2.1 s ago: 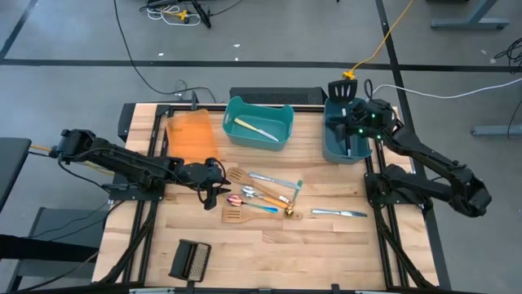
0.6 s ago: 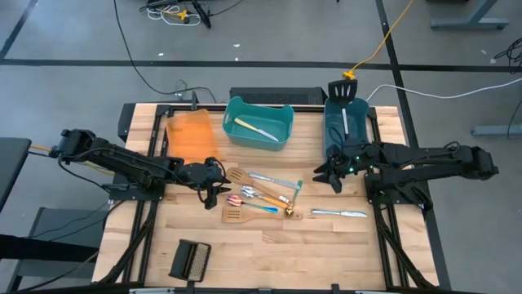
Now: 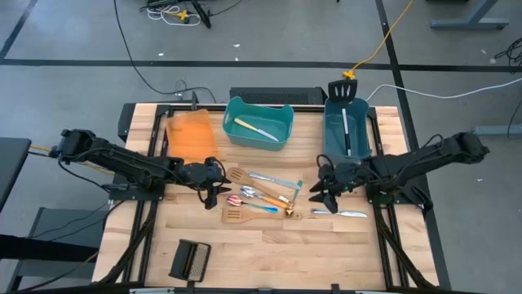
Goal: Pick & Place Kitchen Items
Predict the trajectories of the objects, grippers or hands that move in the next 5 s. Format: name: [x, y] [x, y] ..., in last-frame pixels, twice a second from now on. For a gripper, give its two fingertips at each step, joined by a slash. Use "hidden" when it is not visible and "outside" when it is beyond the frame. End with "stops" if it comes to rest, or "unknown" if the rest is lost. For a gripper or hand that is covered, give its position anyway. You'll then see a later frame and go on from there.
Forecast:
robot's right gripper: [309, 200]/[310, 192] [305, 215]/[305, 206] [300, 226]/[300, 216] [289, 226]/[290, 215] [288, 224]/[290, 214] [289, 221]/[290, 214] [289, 220]/[291, 213] [288, 217]/[289, 210] [288, 213]/[289, 209] stops

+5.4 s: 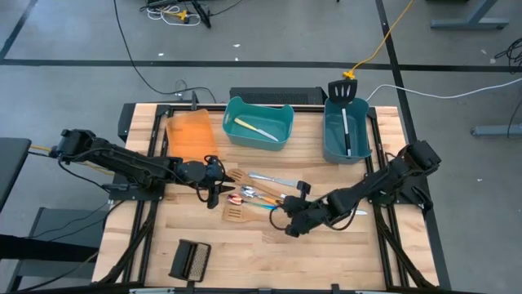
gold spoon with green handle: hidden hidden [255, 189] [251, 180] [248, 169] [249, 165] stops
robot's left gripper: [235, 182]/[235, 188] [235, 182]/[235, 188] [238, 180]/[238, 187] [243, 176]/[243, 183] [244, 169]/[244, 177] [243, 158]/[244, 166] [243, 159]/[243, 168] [256, 159]/[256, 167] [258, 161]/[258, 167] stops
robot's right gripper: [280, 205]/[280, 205] [265, 198]/[265, 198] [255, 189]/[255, 188] [249, 178]/[249, 178] [249, 167]/[249, 167] [249, 163]/[248, 163] stops

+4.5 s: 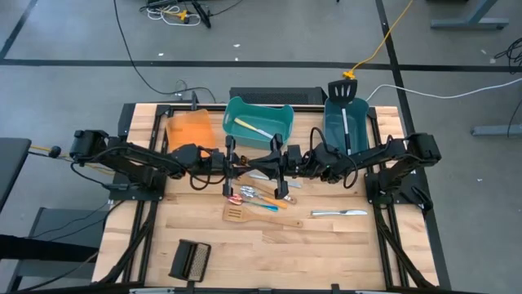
gold spoon with green handle: [248, 163] [248, 163] [247, 163] [245, 154] [227, 142] [203, 133] [187, 131] [184, 129] [187, 131] [189, 135] [191, 139]
robot's left gripper: [258, 165]/[258, 166] [258, 165]/[258, 165] [258, 162]/[258, 163] [251, 154]/[251, 154] [231, 141]/[231, 141] [204, 133]/[204, 133] [190, 133]/[190, 133] [187, 134]/[187, 134] [187, 137]/[187, 137] [188, 138]/[188, 138] [189, 142]/[189, 142]
robot's right gripper: [249, 162]/[249, 162] [249, 162]/[249, 162] [248, 163]/[248, 160] [251, 157]/[252, 154] [254, 152]/[254, 149] [254, 151]/[254, 148] [254, 152]/[254, 150] [253, 155]/[254, 153] stops

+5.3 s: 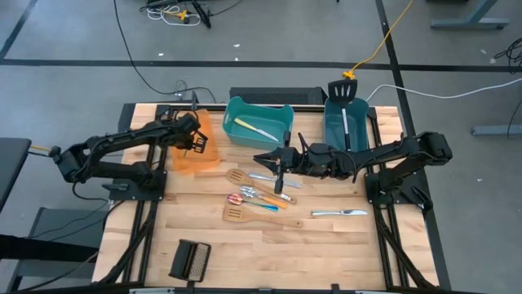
robot's left gripper: [189, 143]/[190, 143] [189, 142]/[191, 143] [190, 143]/[193, 144] [204, 139]/[206, 141] [216, 149]/[218, 152] [220, 157]/[221, 160] [221, 161]/[222, 165] stops
robot's right gripper: [253, 159]/[254, 156] [253, 159]/[254, 156] [254, 160]/[254, 158] [257, 166]/[258, 164] [258, 175]/[258, 173] [254, 190]/[254, 188] [249, 201]/[250, 199] [249, 207]/[249, 206] [250, 206]/[251, 203] stops

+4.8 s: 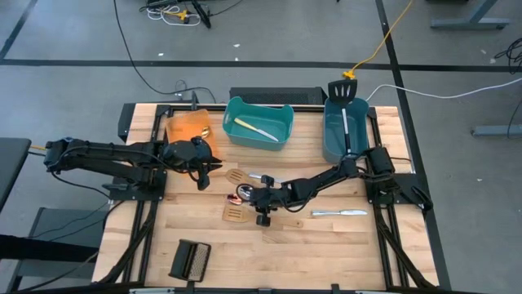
iridescent spoon: [252, 203] [252, 203] [252, 203] [252, 203] [252, 203] [252, 203] [252, 203] [252, 203] [252, 202] [253, 193] [253, 178]
robot's right gripper: [250, 205]/[251, 200] [251, 203]/[251, 198] [250, 203]/[251, 199] [248, 205]/[249, 200] [250, 206]/[251, 201] [252, 206]/[253, 201] [254, 203]/[254, 202] [251, 203]/[251, 202] [250, 203]/[250, 202] [251, 194]/[251, 193] [254, 174]/[254, 173]

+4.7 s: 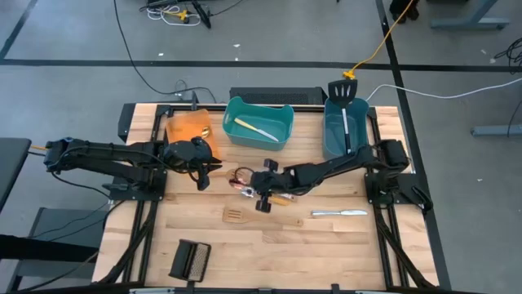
iridescent spoon: [254, 188] [252, 172] [247, 160] [238, 155] [232, 150] [229, 145] stops
robot's left gripper: [221, 162]/[222, 166] [222, 162]/[223, 166] [225, 158]/[226, 162] [230, 153]/[231, 157] [232, 150]/[233, 154] [233, 150]/[234, 155] [233, 144]/[234, 155] [240, 143]/[241, 154] [246, 143]/[248, 154] [248, 145]/[249, 152] [248, 149]/[248, 149]
robot's right gripper: [253, 186]/[253, 185] [254, 168]/[254, 167] [247, 158]/[247, 157] [238, 153]/[238, 153] [232, 150]/[232, 149] [230, 145]/[230, 144] stops

